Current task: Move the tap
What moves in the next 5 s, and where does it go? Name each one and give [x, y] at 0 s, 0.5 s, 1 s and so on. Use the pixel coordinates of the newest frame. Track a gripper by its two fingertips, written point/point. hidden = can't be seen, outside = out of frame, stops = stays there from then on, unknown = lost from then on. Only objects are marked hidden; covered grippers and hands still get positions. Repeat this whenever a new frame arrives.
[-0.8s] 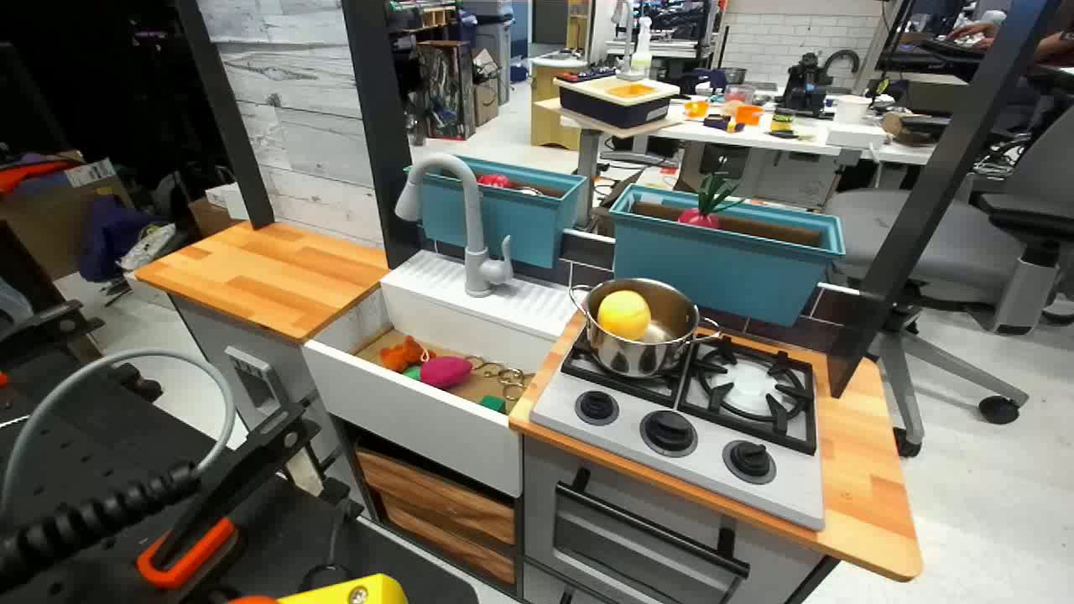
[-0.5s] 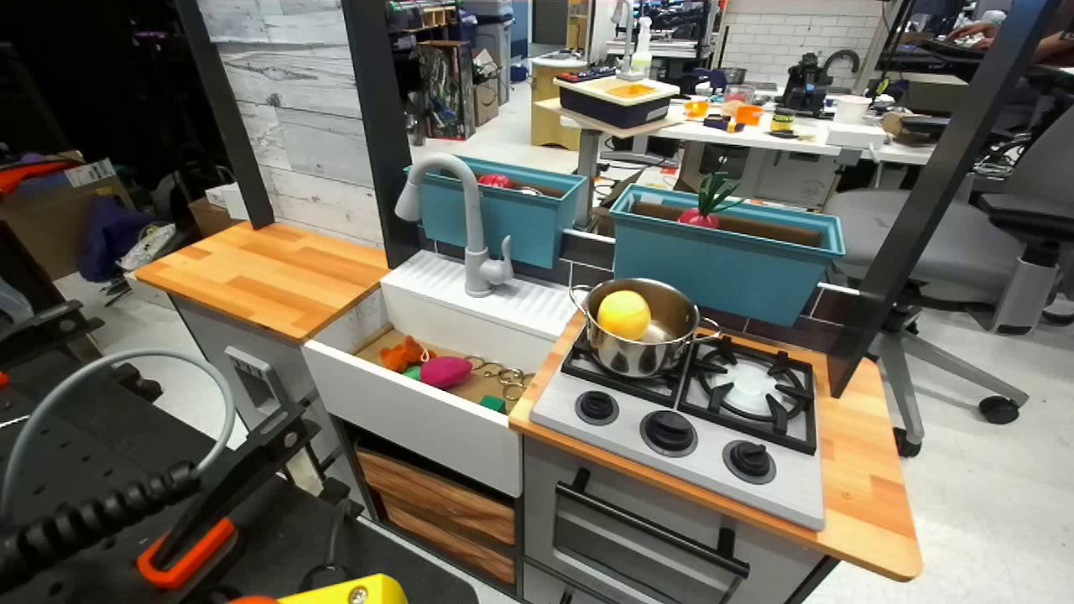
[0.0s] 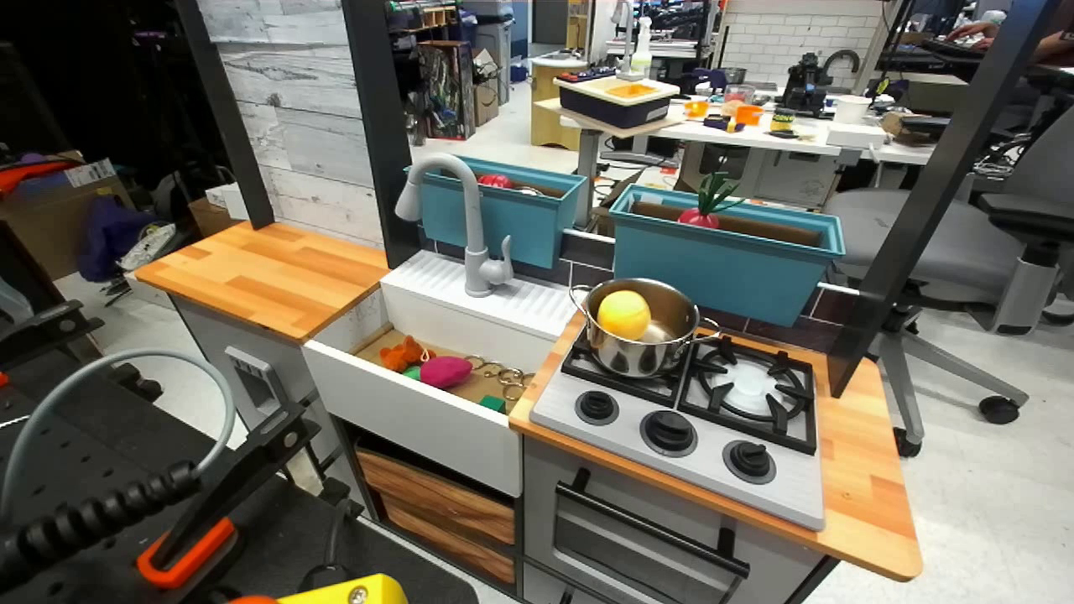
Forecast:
gripper: outside outside outside [284, 76]/[230, 62] [393, 155]/[351, 135] [429, 197]/[390, 178] [429, 204]/[393, 187] [449, 209]/[415, 193] [458, 222]/[425, 204] [465, 239]/[433, 221] [471, 231]/[437, 217]

